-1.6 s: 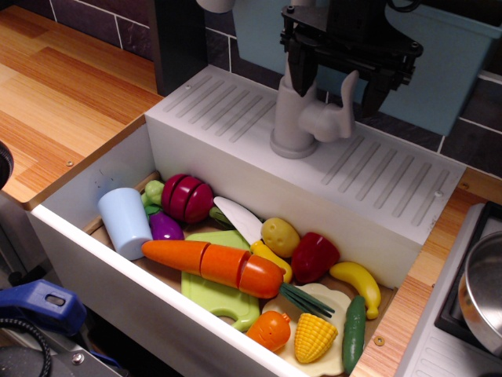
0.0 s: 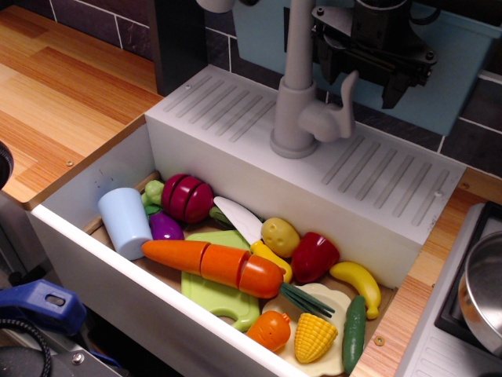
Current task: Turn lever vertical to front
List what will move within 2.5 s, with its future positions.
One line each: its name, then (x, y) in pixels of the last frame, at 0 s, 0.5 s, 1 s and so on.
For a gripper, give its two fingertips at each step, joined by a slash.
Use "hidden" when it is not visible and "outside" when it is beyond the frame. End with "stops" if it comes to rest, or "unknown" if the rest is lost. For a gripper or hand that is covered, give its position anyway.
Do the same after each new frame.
gray faucet lever: (333, 115) (333, 115) (330, 117) (327, 123) (325, 128) (324, 132)
black robot gripper: (330, 84)/(387, 108) (336, 89)/(370, 102) (334, 99)/(351, 105) (319, 124)/(337, 127) (313, 141)/(332, 143) (311, 153)/(330, 154)

